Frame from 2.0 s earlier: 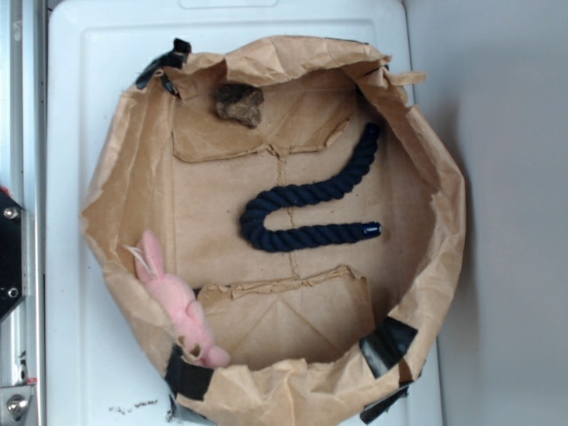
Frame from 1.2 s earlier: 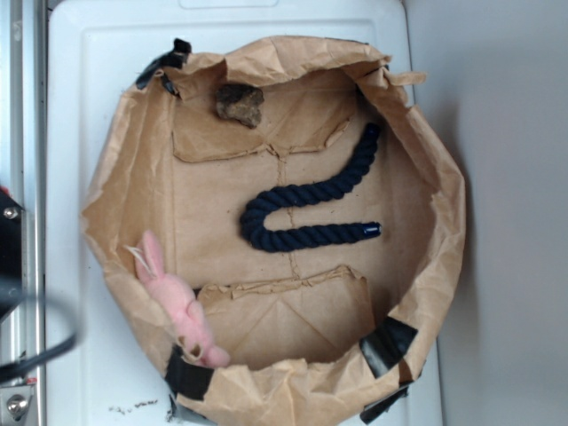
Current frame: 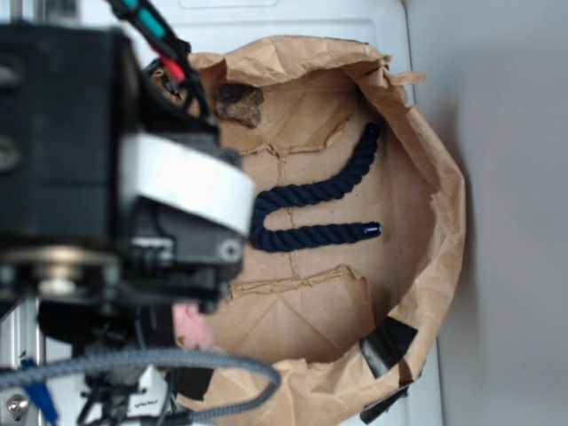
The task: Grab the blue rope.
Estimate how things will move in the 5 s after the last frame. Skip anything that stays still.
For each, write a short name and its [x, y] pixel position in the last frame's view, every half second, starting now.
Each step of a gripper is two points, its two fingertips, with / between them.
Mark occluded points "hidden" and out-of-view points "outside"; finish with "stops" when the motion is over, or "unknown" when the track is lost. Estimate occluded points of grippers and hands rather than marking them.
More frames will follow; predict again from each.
black robot gripper: [151, 186]/[142, 288] [158, 188]/[148, 291] [231, 160]/[222, 262] [323, 178]/[314, 277] [355, 186]/[346, 284] [349, 188]/[340, 281] [339, 191]/[330, 275] [352, 193]/[341, 272] [362, 189]/[350, 267] [364, 187]/[352, 263] [335, 188]/[321, 264]

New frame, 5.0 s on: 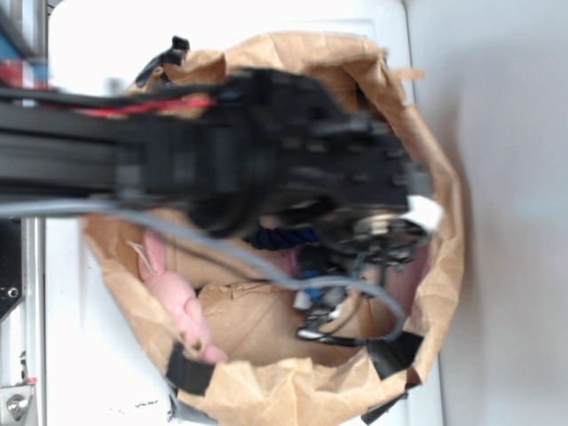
black robot gripper: [335, 188]/[321, 264] [318, 203]/[309, 255] [312, 215]/[306, 246] [331, 191]/[320, 261] [357, 178]/[343, 256] [383, 170]/[372, 246] [392, 170]/[381, 246] [375, 181]/[363, 258] [364, 191]/[354, 269] [355, 187]/[347, 268] [337, 185]/[333, 268]

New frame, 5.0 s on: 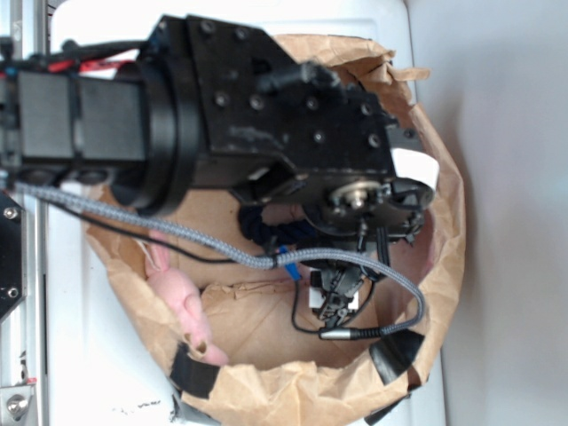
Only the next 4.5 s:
dark blue rope: [309, 191] [309, 191] [309, 191] [309, 193] [310, 195] [311, 197] [311, 200] [316, 196] [321, 187] [320, 176]
black robot gripper: [337, 185]/[333, 268] [346, 186]/[341, 268] [355, 193]/[349, 269] [349, 201]/[343, 267] [344, 208]/[337, 265] [338, 216]/[330, 263] [340, 229]/[335, 261] [358, 224]/[353, 254] [363, 215]/[358, 246] [359, 201]/[355, 233]

